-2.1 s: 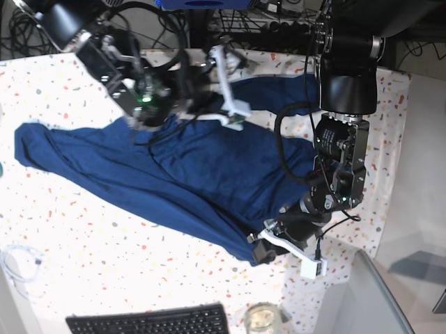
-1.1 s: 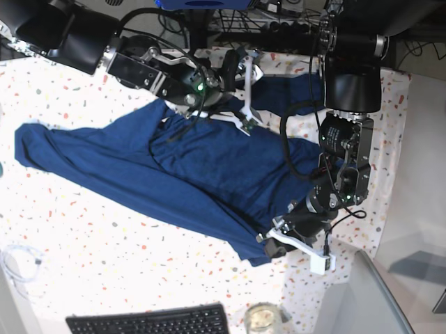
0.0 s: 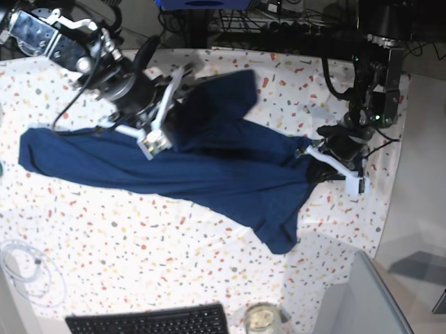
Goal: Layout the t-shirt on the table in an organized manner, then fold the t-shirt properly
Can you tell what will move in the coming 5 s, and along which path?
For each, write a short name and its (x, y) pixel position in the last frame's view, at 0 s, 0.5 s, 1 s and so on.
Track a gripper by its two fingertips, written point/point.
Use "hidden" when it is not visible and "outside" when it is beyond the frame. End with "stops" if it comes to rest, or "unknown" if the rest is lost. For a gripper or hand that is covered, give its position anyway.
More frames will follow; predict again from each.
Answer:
navy blue t-shirt: (195, 161) (195, 163) (196, 164) (198, 164) (199, 164) (199, 164) (199, 178) (165, 229) (109, 297) (43, 272) (53, 229)
robot's left gripper: (308, 182)/(308, 182) (306, 167)/(306, 167) (303, 168)/(303, 168) (303, 166)/(302, 165) (303, 167)/(303, 167) (303, 167)/(303, 167) (309, 224)/(309, 224) (277, 321)/(276, 321) outside (263, 303)/(263, 303) (382, 191)/(382, 191)
robot's right gripper: (172, 132)/(171, 133) (139, 246)/(137, 247) (174, 261)/(158, 263) (130, 182)/(105, 189) (109, 163)/(87, 175) (95, 159)/(93, 160) (74, 188)/(72, 190) (41, 276)/(39, 277) outside (31, 236)/(29, 237) (82, 130)/(80, 131)

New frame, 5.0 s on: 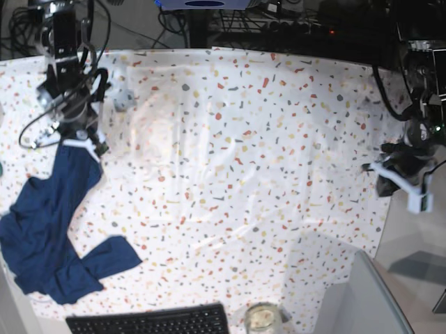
navy blue t-shirt: (53, 231) (52, 211) (52, 207) (52, 204) (54, 198) (60, 188) (66, 177) stops
robot's left gripper: (375, 194)/(375, 194) (404, 187)/(403, 187) (399, 184)/(399, 184) (392, 173)/(392, 173) (391, 171)/(391, 171) (392, 175)/(392, 175) (393, 174)/(393, 174) (393, 172)/(393, 172) (393, 167)/(393, 167) stops
robot's right gripper: (80, 135)/(78, 136) (80, 83)/(78, 84) (90, 166)/(61, 181) (87, 199)/(62, 207) (85, 198)/(84, 198) (155, 147)/(154, 148) (176, 133)/(157, 157) (87, 198)/(64, 205) (78, 191)/(77, 191) (114, 181)/(114, 181) (99, 182)/(78, 189)

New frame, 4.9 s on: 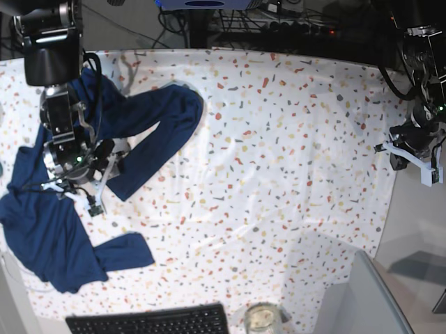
navy blue t-shirt: (67, 175) (67, 175) (76, 175) (86, 175) (90, 175) (87, 174) (84, 174) (85, 175) (87, 175) (92, 174) (105, 168)
coiled white cable: (31, 262) (31, 262) (33, 258) (36, 255) stops
robot's left gripper: (392, 167)/(392, 167) (393, 165)/(393, 165) (392, 166)/(392, 166) (391, 169)/(391, 169) (335, 162)/(334, 162) (200, 170)/(200, 169) (271, 180)/(271, 180) (361, 155)/(361, 155) (357, 152)/(357, 152) (357, 151)/(357, 151) (352, 148)/(352, 148)
robot's right gripper: (103, 183)/(78, 192) (87, 181)/(71, 185) (108, 167)/(108, 167) (153, 137)/(153, 138) (118, 188)/(118, 189) (93, 198)/(92, 198) (98, 112)/(98, 112) (109, 162)/(78, 172) (128, 217)/(103, 226) (125, 213)/(125, 214) (211, 162)/(210, 162)

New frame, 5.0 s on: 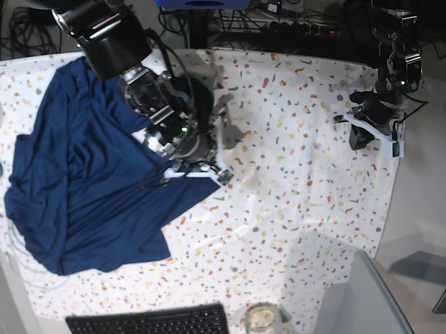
navy blue t-shirt: (105, 168) (119, 166) (128, 163) (131, 159) (129, 162) (128, 165) (128, 169) (127, 173) stops
robot's left gripper: (352, 148)/(352, 148) (335, 135)/(312, 134) (302, 145)/(276, 142) (392, 126)/(390, 126) (403, 123)/(403, 123) (375, 122)/(375, 122) (375, 124)/(375, 124) (366, 121)/(366, 121) (295, 125)/(273, 124) (267, 139)/(243, 139) (258, 144)/(258, 144)
robot's right gripper: (211, 162)/(210, 162) (245, 151)/(245, 151) (260, 121)/(254, 131) (199, 132)/(171, 151) (212, 98)/(189, 118) (187, 110)/(185, 111) (74, 229)/(72, 230) (73, 248)/(67, 250) (67, 196)/(30, 202) (42, 151)/(16, 135) (82, 137)/(53, 130)

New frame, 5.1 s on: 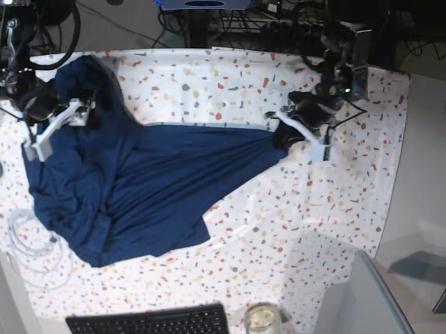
navy blue t-shirt: (130, 173) (151, 166) (156, 165) (163, 164) (170, 164) (173, 161) (177, 156) (181, 151) (182, 150) (183, 152) (189, 154)
robot's left gripper: (273, 145)/(273, 145) (301, 133)/(300, 133) (302, 131)/(301, 131) (314, 127)/(313, 127) (320, 125)/(319, 125) (324, 128)/(323, 128) (334, 134)/(333, 134) (334, 136)/(333, 136) (337, 146)/(336, 146) (340, 148)/(339, 148) (350, 146)/(349, 146)
robot's right gripper: (94, 131)/(64, 128) (133, 127)/(98, 136) (115, 127)/(115, 128) (81, 210)/(81, 210) (83, 185)/(42, 185) (101, 108)/(77, 110) (60, 103)/(58, 104) (70, 100)/(43, 105) (105, 76)/(105, 76) (102, 70)/(102, 71) (43, 89)/(43, 89)

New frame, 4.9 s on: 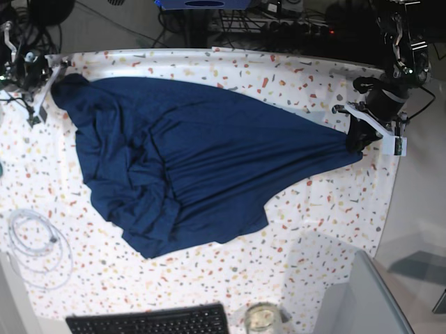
navy blue t-shirt: (189, 154) (189, 153) (189, 153) (191, 152) (198, 150) (204, 149) stops
robot's left gripper: (350, 149)/(349, 149) (348, 137)/(347, 137) (348, 138)/(347, 138) (350, 133)/(349, 133) (365, 136)/(364, 136) stops
robot's right gripper: (48, 86)/(48, 86) (22, 108)/(10, 107) (82, 104)/(58, 111) (70, 106)/(69, 106) (58, 110)/(51, 112) (88, 102)/(64, 111) (90, 107)/(71, 114) (96, 102)/(87, 105) (94, 78)/(93, 78) (78, 98)/(42, 96) (108, 88)/(80, 79)

